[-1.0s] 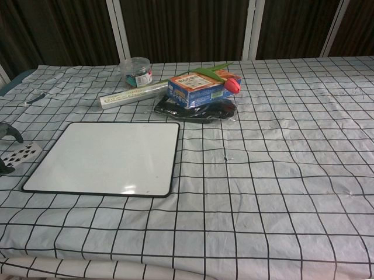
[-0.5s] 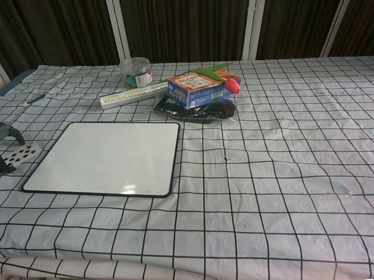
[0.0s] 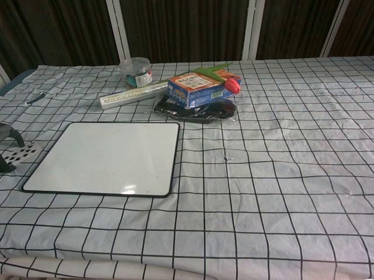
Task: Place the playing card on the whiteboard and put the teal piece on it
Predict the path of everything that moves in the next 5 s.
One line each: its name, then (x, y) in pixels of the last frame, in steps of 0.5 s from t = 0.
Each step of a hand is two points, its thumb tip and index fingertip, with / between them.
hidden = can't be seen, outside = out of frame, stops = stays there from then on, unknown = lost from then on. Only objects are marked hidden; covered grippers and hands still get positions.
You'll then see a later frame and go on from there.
ten of spades playing card: (20, 156) (20, 156) (30, 146) (54, 140) (87, 149) (100, 152) stops
robot hand: (15, 167)/(23, 146) (15, 167)/(22, 148) (26, 157)/(32, 138) (53, 150)/(57, 134) (82, 159)/(88, 137) (70, 160)/(82, 129) (44, 159)/(60, 128) outside outside outside outside

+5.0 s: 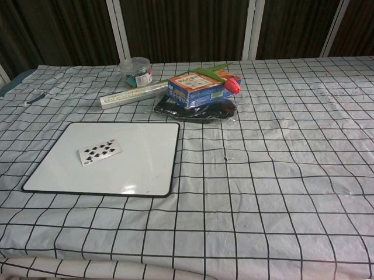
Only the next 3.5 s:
teal round magnet: hidden hidden (19, 148) (78, 141) (100, 145) (103, 150) stops
robot hand: outside outside (23, 153)/(27, 142) (81, 145)/(84, 135) (103, 147)/(107, 137) (96, 147)/(104, 131) (51, 146)/(68, 101) outside

